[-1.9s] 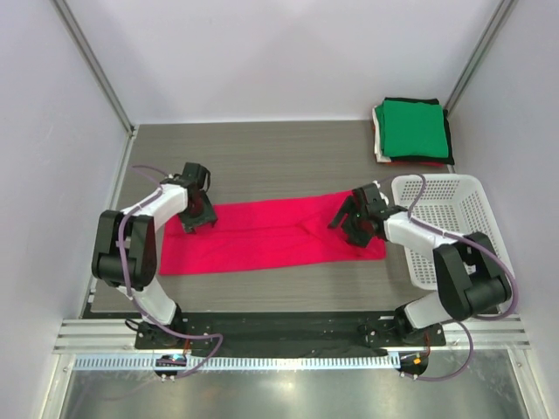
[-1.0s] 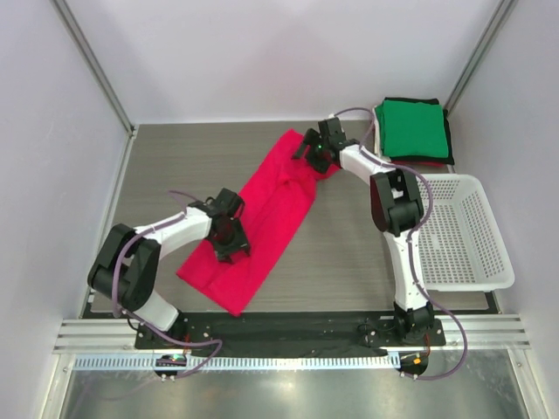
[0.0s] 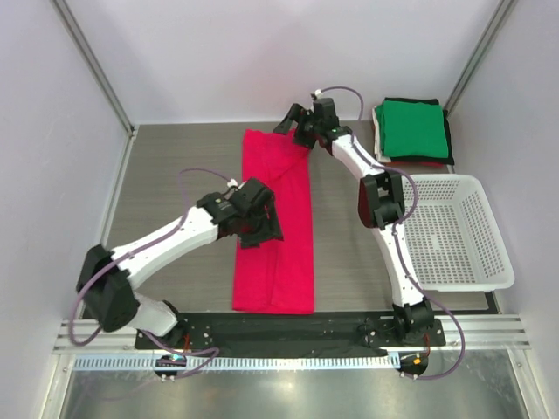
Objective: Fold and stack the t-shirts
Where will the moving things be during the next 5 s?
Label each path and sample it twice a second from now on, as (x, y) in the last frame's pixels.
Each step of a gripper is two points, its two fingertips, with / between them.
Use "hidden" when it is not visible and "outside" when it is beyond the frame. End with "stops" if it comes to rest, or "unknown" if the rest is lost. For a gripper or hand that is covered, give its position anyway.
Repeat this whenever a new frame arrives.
red t-shirt: (275, 223) (275, 223) (275, 223) (275, 223) (275, 220) (276, 204) (276, 190) stops
robot's left gripper: (261, 245)/(282, 238) (221, 272)/(249, 263) (215, 296)/(240, 285) (230, 303)/(247, 295) (239, 302)/(239, 302) (247, 247)/(247, 247) (245, 206)/(245, 206) (248, 199)/(248, 199) (247, 193)/(247, 193) (230, 177)/(245, 171) (225, 232)/(239, 226)
robot's right gripper: (274, 131)/(291, 141) (291, 172)/(315, 180) (311, 295)/(330, 300) (309, 309)/(317, 311) (314, 304)/(314, 304) (309, 244)/(309, 244) (312, 199)/(312, 199) (307, 193)/(307, 193) (308, 190)/(310, 191) (296, 166)/(315, 170) (304, 235)/(321, 239)

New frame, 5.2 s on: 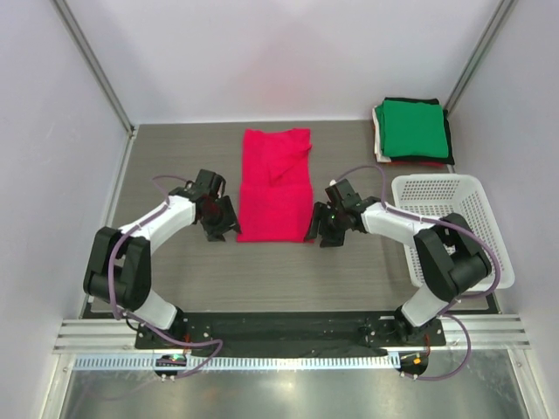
red t-shirt: (276, 187) (276, 187) (276, 187) (276, 188) (277, 192) (279, 208) (283, 214) (285, 210) (285, 208) (283, 200) (283, 200)
robot's left gripper: (226, 239)/(240, 232) (231, 241)/(242, 235) (233, 242)/(241, 238) (239, 239)/(239, 239) (237, 244)/(237, 244) (233, 256)/(233, 256) (234, 224)/(234, 224) (240, 187)/(240, 187) (240, 177)/(240, 177) (228, 158)/(242, 151) (208, 189)/(222, 181)
robot's right gripper: (305, 240)/(320, 245) (306, 239)/(313, 241) (307, 239)/(312, 241) (309, 240)/(310, 241) (314, 241)/(315, 241) (326, 255)/(327, 255) (334, 221)/(335, 221) (332, 192)/(333, 193) (325, 181)/(326, 181) (311, 152)/(334, 161) (315, 187)/(337, 197)

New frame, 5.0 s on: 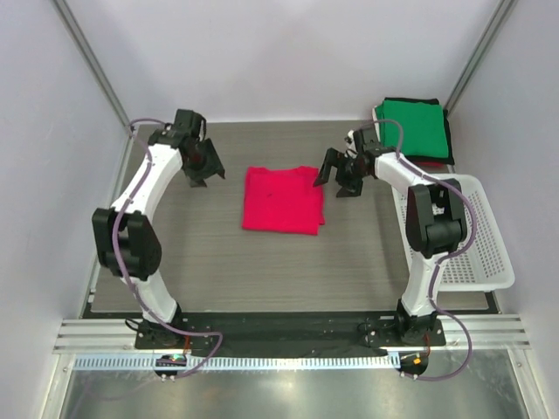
red t-shirt: (283, 200) (283, 200) (274, 206) (296, 199) (349, 177) (373, 148) (387, 129) (404, 122) (413, 117) (414, 120) (415, 123)
robot's left gripper: (208, 185)/(223, 177) (201, 221)/(216, 213) (196, 238)/(212, 231) (186, 235)/(202, 229) (184, 242)/(200, 235) (182, 238)/(198, 232) (183, 239)/(198, 232) (184, 240)/(199, 234) (185, 241)/(201, 235) stops
robot's right gripper: (315, 185)/(337, 195) (308, 179)/(326, 187) (294, 183)/(296, 184) (307, 180)/(308, 180) (352, 149)/(354, 148) (371, 120)/(373, 120) (399, 91)/(400, 91) (415, 89)/(417, 89) (430, 84)/(431, 84) (439, 86)/(441, 86) (426, 105)/(452, 107)

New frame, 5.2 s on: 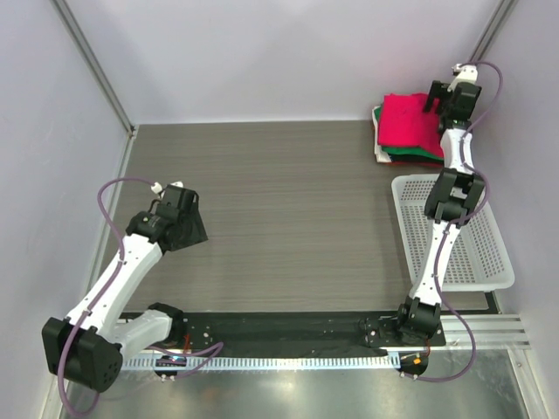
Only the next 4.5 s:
white perforated basket: (452, 231) (452, 231) (452, 231) (452, 231) (452, 231) (452, 231) (452, 231) (457, 231) (470, 229) (469, 229)
robot's left gripper: (187, 242)/(202, 237) (185, 240)/(201, 235) (180, 237)/(197, 230) (174, 230)/(192, 223) (167, 225)/(188, 220) (172, 209)/(189, 205) (165, 209)/(193, 202) stops
robot's right gripper: (430, 98)/(458, 102) (456, 48)/(488, 60) (358, 133)/(387, 138) (331, 219)/(359, 220) (343, 227)/(372, 230) (341, 231)/(370, 234) (347, 226)/(377, 228) (374, 226)/(405, 230) (378, 211)/(407, 218) (372, 203)/(400, 207)

